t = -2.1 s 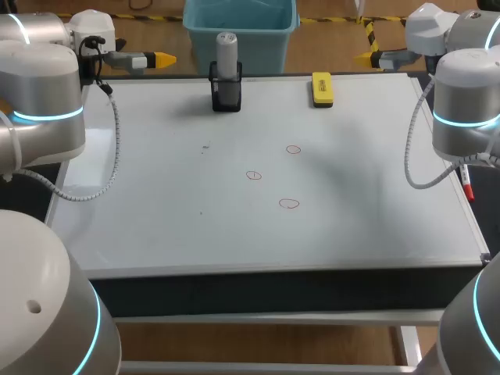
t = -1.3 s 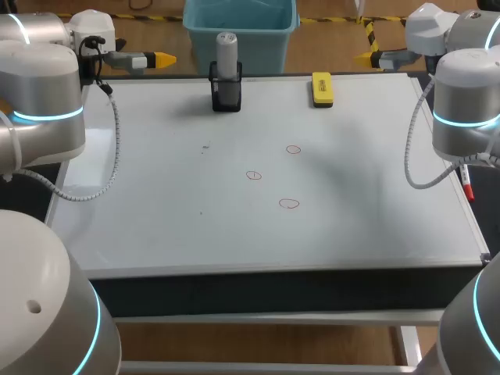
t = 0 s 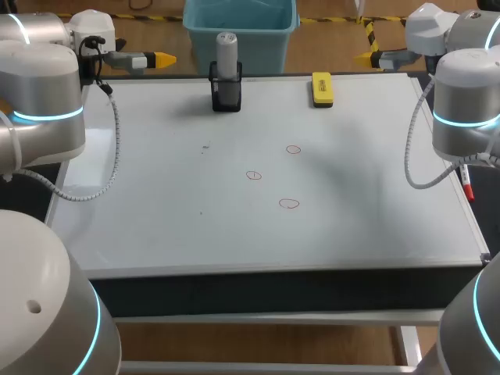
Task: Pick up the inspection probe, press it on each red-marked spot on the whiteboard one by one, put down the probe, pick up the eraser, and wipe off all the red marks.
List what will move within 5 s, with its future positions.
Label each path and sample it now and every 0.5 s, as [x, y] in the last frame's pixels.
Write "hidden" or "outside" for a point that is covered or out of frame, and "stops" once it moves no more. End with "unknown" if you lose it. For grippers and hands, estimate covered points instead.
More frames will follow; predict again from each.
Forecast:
robot's left gripper: [147, 49] [147, 49] [148, 49] [163, 48] [182, 47] [195, 44] [211, 48] [227, 47] [237, 47] [240, 49] [240, 51]

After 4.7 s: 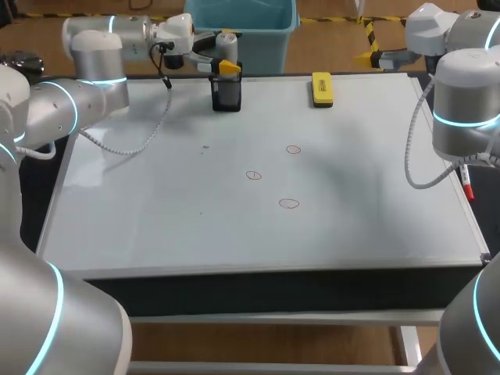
gray cylindrical inspection probe: [227, 68] [228, 66] [227, 66] [221, 50] [215, 35] [205, 26] [177, 40] [160, 54] [162, 65] [167, 71] [167, 72]
robot's left gripper: [241, 49] [240, 52] [238, 49] [237, 32] [233, 13] [213, 2] [180, 17] [170, 37] [171, 46] [175, 50] [175, 51]

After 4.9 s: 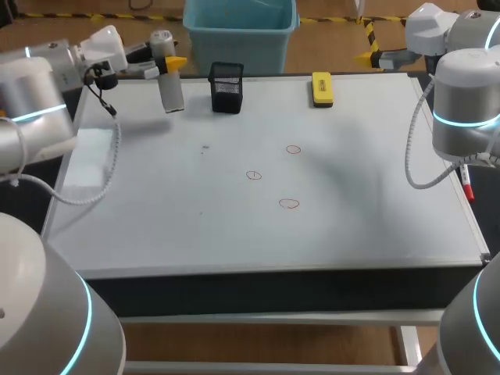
robot's right gripper: [379, 42] [376, 46] [369, 37] [354, 46] [340, 53] [339, 53] [333, 66] [330, 76] [327, 83] [327, 88] [326, 88]

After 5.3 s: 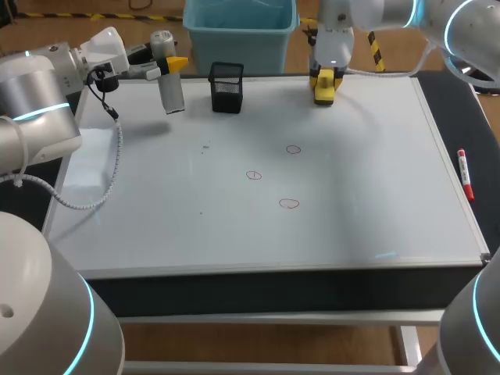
gray cylindrical inspection probe: [168, 73] [168, 73] [168, 73] [168, 73] [168, 73] [168, 73] [175, 73] [203, 88] [228, 108] [241, 122] [245, 132]
yellow whiteboard eraser: [325, 87] [341, 84] [363, 91] [387, 105] [389, 108] stops
robot's left gripper: [175, 51] [175, 51] [175, 51] [175, 51] [175, 51] [175, 51] [180, 51] [213, 68] [242, 88] [255, 105] [257, 114]
robot's right gripper: [326, 85] [343, 82] [367, 90] [389, 104] [394, 108] stops

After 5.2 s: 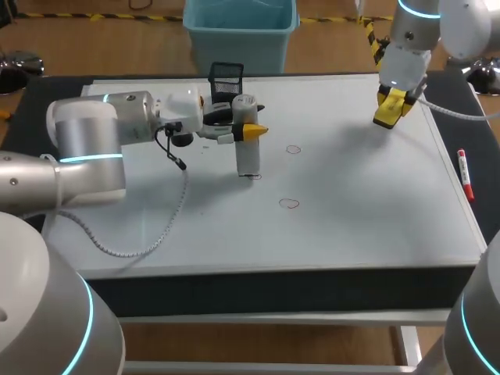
gray cylindrical inspection probe: [247, 135] [250, 139] [251, 140] [241, 129] [224, 110] [207, 92] [189, 83] [173, 81] [169, 80] stops
yellow whiteboard eraser: [391, 109] [391, 109] [391, 109] [391, 109] [391, 109] [391, 109] [391, 109] [391, 109] [389, 109] [373, 112] [316, 132]
robot's left gripper: [259, 117] [263, 120] [264, 122] [264, 123] [258, 110] [224, 71] [194, 61] [181, 61] stops
robot's right gripper: [394, 108] [394, 108] [394, 108] [394, 108] [394, 108] [394, 108] [394, 108] [394, 108] [394, 108] [378, 110] [318, 130]

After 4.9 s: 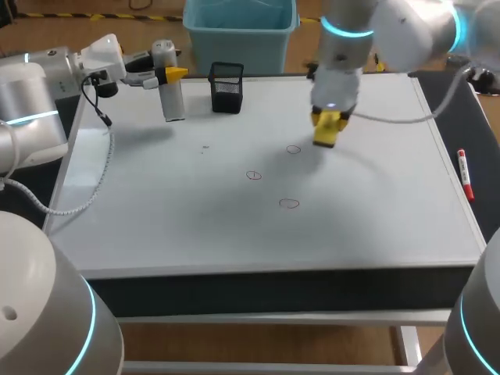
yellow whiteboard eraser: [327, 127] [269, 155] [251, 167] [248, 171] [253, 173] [261, 172] [273, 163] [308, 142] [351, 124] [376, 113] [396, 105]
robot's right gripper: [330, 124] [270, 153] [248, 164] [246, 168] [252, 171] [264, 171] [271, 157] [306, 140] [360, 118] [393, 107] [396, 105]

